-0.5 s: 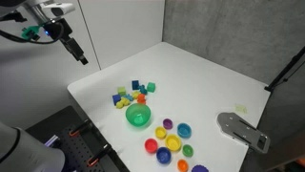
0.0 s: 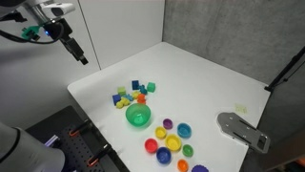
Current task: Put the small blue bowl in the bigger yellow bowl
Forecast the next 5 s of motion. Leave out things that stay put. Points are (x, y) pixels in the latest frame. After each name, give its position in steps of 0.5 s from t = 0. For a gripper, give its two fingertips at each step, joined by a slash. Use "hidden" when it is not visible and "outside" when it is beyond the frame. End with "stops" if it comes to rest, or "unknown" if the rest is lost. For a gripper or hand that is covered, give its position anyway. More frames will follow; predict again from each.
gripper: (86, 64)/(80, 61) (99, 65)/(93, 60) (120, 79)/(114, 70) (134, 100)/(130, 88) (144, 114)/(141, 100) (151, 119)/(149, 104) (166, 126)/(164, 112) (178, 134)/(176, 119) (185, 140)/(183, 125) (186, 142)/(184, 130) (186, 137)/(185, 134)

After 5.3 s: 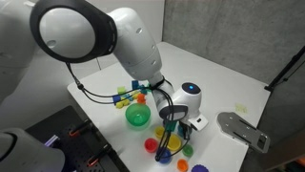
small light blue bowl: (184, 130) (179, 131) (175, 134) (172, 139) hidden hidden hidden hidden (174, 141) stops
gripper: (185, 137)/(184, 135) (180, 136)/(180, 134) (174, 140)/(174, 137) (171, 146)/(171, 144) (172, 149)/(172, 147) (173, 146)/(174, 144) (171, 145)/(172, 141) (171, 146)/(175, 133) (165, 129)/(167, 114) (159, 108)/(155, 94) (154, 95)/(146, 83)

